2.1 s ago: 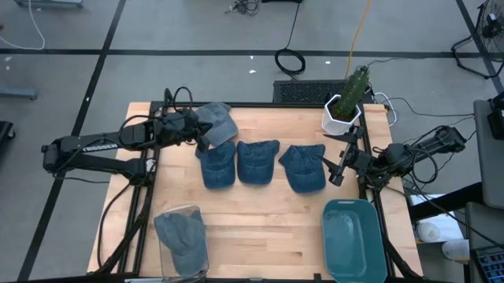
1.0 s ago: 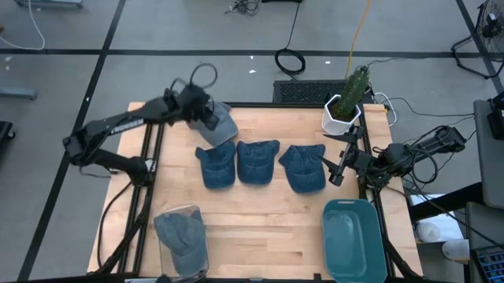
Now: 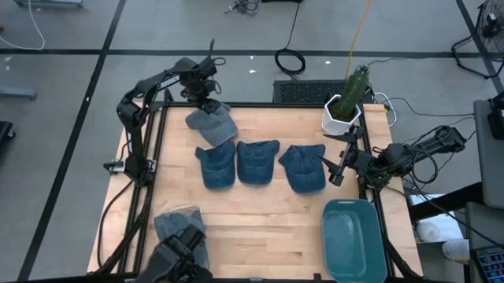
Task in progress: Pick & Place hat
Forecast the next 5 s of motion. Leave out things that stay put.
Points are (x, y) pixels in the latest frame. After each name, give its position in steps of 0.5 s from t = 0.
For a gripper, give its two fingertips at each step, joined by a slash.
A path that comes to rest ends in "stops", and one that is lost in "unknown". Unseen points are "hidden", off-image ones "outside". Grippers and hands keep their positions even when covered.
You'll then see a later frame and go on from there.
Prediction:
grey cap: (213, 123) (213, 123) (212, 123) (212, 123) (211, 119) (215, 115) (226, 117) (232, 150) (219, 197) (199, 224) (180, 252)
grey cap: (182, 241) (182, 241) (181, 240) (179, 241) (168, 248) (162, 252) stops
clear plastic bin: (184, 244) (183, 244) (182, 244) (180, 245) (173, 250) (169, 254) stops
robot's left gripper: (201, 111)/(208, 116) (203, 120)/(208, 124) (211, 116)/(215, 122) (209, 118)/(213, 124) (210, 120)/(211, 121) (214, 111)/(214, 111) (225, 109)/(225, 109) (220, 137)/(220, 137) (201, 203)/(201, 203) (175, 244)/(175, 244) (165, 262)/(165, 262)

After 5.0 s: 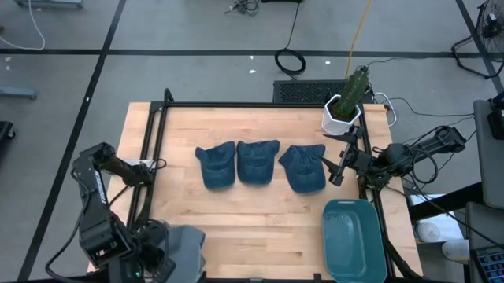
grey cap: (180, 252) (186, 252) (192, 253) (194, 246) (194, 234) (193, 222) (186, 229) (180, 236) (173, 244) stops
robot's left gripper: (165, 262)/(165, 262) (163, 265)/(163, 265) (178, 262)/(178, 262) (207, 248)/(207, 248) (212, 248)/(212, 248) (189, 225)/(189, 225) (168, 244)/(168, 244) (151, 252)/(151, 252) (157, 246)/(159, 247) (160, 244)/(166, 251) (170, 249)/(173, 253)

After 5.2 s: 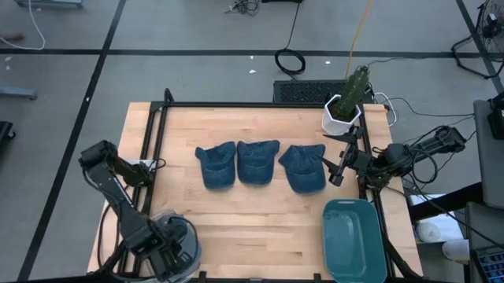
grey cap: (175, 244) (173, 246) (173, 248) (176, 245) (179, 229) (179, 228) (180, 228) (178, 226) (176, 226) (172, 225) (164, 222)
grey cap: (172, 248) (172, 250) (172, 251) (175, 247) (179, 232) (179, 231) (180, 231) (178, 229) (176, 229) (175, 229) hidden
clear plastic bin: (171, 247) (171, 249) (172, 251) (175, 247) (180, 231) (180, 231) (182, 232) (179, 230) (177, 231) (173, 230) (165, 226)
robot's left gripper: (172, 252)/(173, 254) (164, 259)/(164, 259) (164, 259)/(164, 259) (172, 253)/(173, 254) (179, 239)/(179, 240) (193, 224)/(193, 224) (202, 229)/(202, 230) (200, 222)/(200, 222) (185, 231)/(185, 232) (186, 235)/(186, 235) (179, 225)/(179, 225)

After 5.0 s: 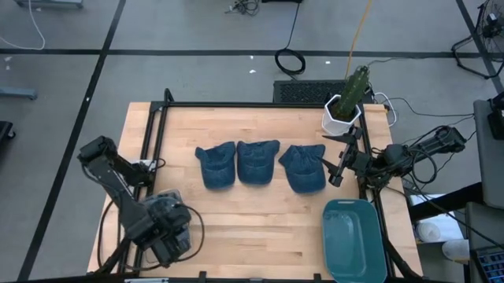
grey cap: (164, 222) (163, 222) (171, 230) stops
clear plastic bin: (165, 226) (164, 226) (171, 234) stops
robot's left gripper: (179, 225)/(179, 225) (165, 229)/(165, 229) (176, 240)/(176, 240) (167, 239)/(167, 239) (225, 213)/(225, 214) (257, 164)/(257, 165) (247, 137)/(247, 137) (216, 148)/(216, 152) (218, 153)/(219, 163) (217, 156)/(218, 166) (215, 162)/(216, 171)

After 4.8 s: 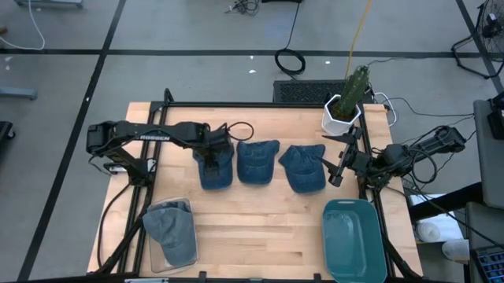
dark blue denim cap: (214, 166) (214, 166) (215, 166) (220, 162) (226, 153) (238, 166) (250, 179) (259, 189) (255, 188) (250, 188) (250, 191)
robot's left gripper: (214, 159)/(215, 168) (216, 159)/(217, 167) (217, 163)/(218, 170) (217, 163)/(217, 163) (221, 154)/(221, 154) (224, 164)/(224, 164) (250, 185)/(250, 185) (250, 183)/(250, 183) (246, 164)/(246, 164) (242, 177)/(242, 177) (242, 177)/(242, 177)

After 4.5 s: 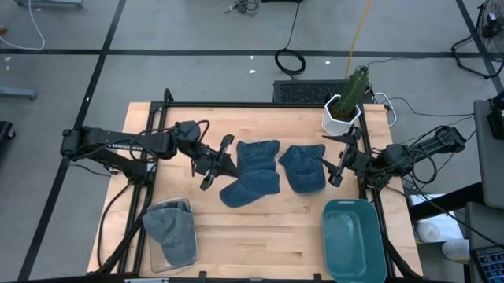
dark blue denim cap: (250, 188) (250, 191) (250, 195) (249, 197) (251, 194) (252, 192) (252, 191) (253, 192) (254, 190) (276, 161) (326, 201)
robot's left gripper: (242, 177)/(242, 177) (242, 177)/(242, 177) (240, 189)/(240, 189) (242, 187)/(242, 187) (244, 183)/(244, 183) (244, 183)/(244, 183) (243, 183)/(243, 183) (242, 186)/(242, 186) (241, 188)/(241, 188) (243, 185)/(241, 188) (245, 179)/(243, 183)
robot's right gripper: (315, 154)/(322, 137) (316, 155)/(323, 137) (309, 162)/(313, 144) (293, 178)/(296, 160) (280, 193)/(280, 175) (270, 192)/(270, 175) (269, 184)/(271, 168) (269, 173)/(269, 170) (267, 158)/(267, 157) (275, 144)/(275, 143) (310, 191)/(310, 191)

